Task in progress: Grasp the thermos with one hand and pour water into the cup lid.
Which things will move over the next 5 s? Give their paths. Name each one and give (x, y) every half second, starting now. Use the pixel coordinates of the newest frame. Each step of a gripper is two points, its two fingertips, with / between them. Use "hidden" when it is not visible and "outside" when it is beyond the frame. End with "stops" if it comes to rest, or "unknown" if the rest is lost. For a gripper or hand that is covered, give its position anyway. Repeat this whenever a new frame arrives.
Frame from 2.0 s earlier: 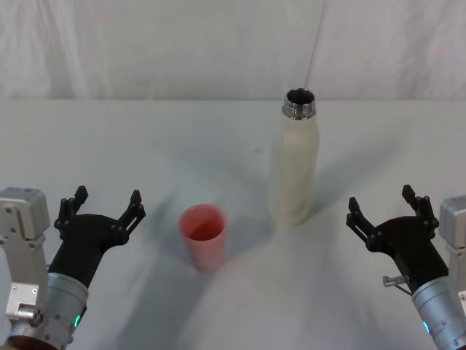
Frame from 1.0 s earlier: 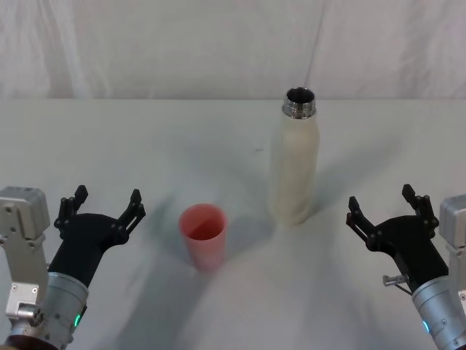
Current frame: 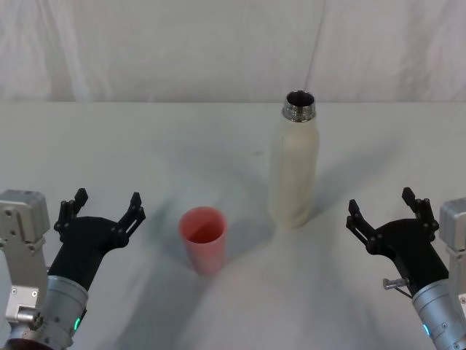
cream thermos bottle: (295, 161) (295, 161) (295, 161) (295, 161) (295, 161) (295, 161) (292, 161) (292, 160) (300, 150) (303, 145) (303, 143)
robot's right gripper: (351, 196)/(402, 186) (351, 196)/(402, 186) (325, 196)/(374, 183) (299, 186)/(345, 172) (277, 179)/(322, 163) (270, 172)/(313, 157) (263, 171)/(305, 157) (263, 170)/(303, 158) (271, 157)/(312, 146) (273, 154)/(315, 142) (272, 154)/(315, 142)

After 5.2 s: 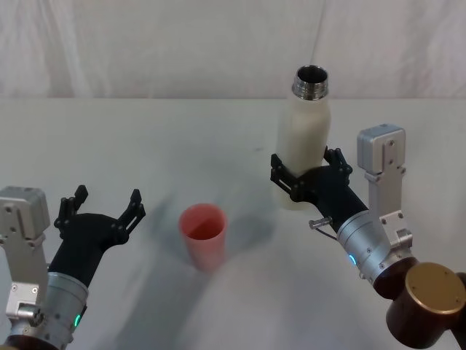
cream thermos bottle: (303, 142) (303, 142) (294, 144) (286, 148) (279, 153) (284, 159) (286, 165) (287, 168) (289, 170) (289, 169) (292, 168)
robot's right gripper: (272, 154)/(315, 142) (272, 154)/(314, 142) (266, 159)/(308, 143) (266, 166)/(306, 137) (268, 171)/(299, 135) (273, 172)/(298, 136) (276, 179)/(294, 142) (278, 186)/(291, 149) (283, 187)/(291, 150) (285, 184)/(292, 148) (287, 183)/(293, 146)

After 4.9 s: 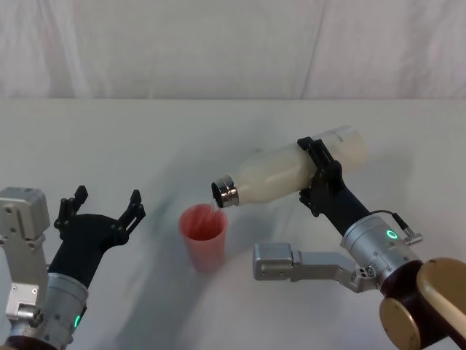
cream thermos bottle: (291, 168) (293, 171) (295, 175) (294, 174) (294, 170) (296, 165) (301, 164) (307, 170) (315, 171) (321, 171) (317, 166)
robot's right gripper: (286, 184)/(293, 147) (289, 184)/(296, 147) (289, 188)/(298, 151) (286, 190)/(299, 151) (285, 187)/(300, 149) (285, 184)/(311, 146) (288, 181)/(319, 144) (291, 189)/(327, 155) (294, 191)/(334, 163) (294, 186)/(336, 166) (289, 178)/(329, 163)

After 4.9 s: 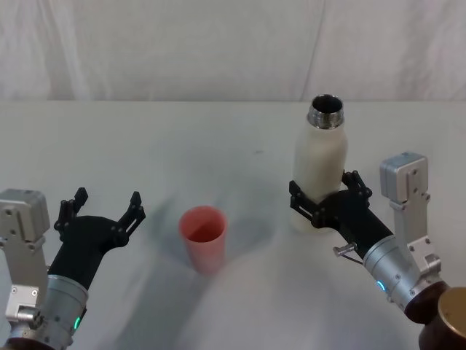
cream thermos bottle: (320, 167) (306, 161) (292, 156) (286, 154) (284, 157) (285, 160) (290, 161) (295, 162) stops
robot's right gripper: (291, 179)/(331, 163) (278, 173)/(318, 159) (264, 167)/(303, 152) (259, 165)/(298, 151) (256, 169)/(295, 155) (257, 170)/(297, 156) (267, 174)/(309, 159) (286, 180)/(330, 167) (309, 193)/(356, 181) (333, 199)/(382, 189) (330, 196)/(378, 187)

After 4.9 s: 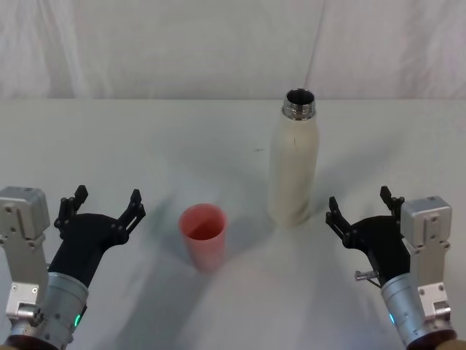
robot's right gripper: (331, 197)/(379, 188) (327, 194)/(376, 184) (325, 195)/(372, 182) (323, 198)/(368, 184) stops

